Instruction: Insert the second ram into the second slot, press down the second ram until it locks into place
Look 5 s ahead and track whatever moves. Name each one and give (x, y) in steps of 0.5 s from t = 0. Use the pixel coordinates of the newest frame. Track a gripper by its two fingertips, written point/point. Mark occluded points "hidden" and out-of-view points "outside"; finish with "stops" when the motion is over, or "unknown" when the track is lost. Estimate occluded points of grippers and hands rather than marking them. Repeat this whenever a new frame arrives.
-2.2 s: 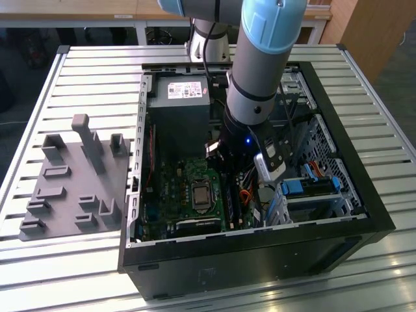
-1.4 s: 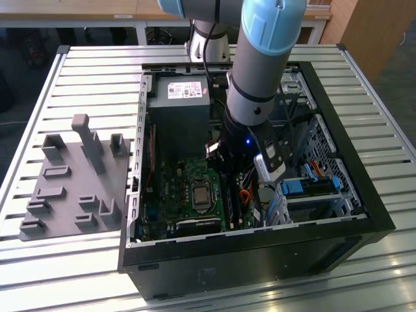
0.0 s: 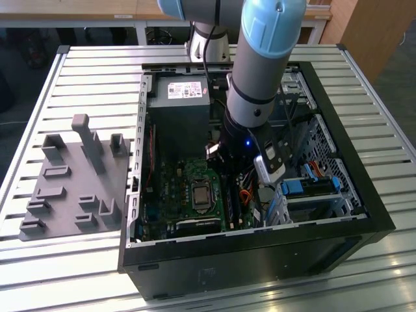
black robot gripper: (226, 190)/(230, 189) (226, 190)/(230, 190) (224, 190)/(231, 190) (222, 190)/(233, 190) (222, 188)/(234, 188) (224, 185)/(234, 184) (225, 182)/(234, 181) (227, 183)/(232, 182) (227, 184)/(231, 183) stops

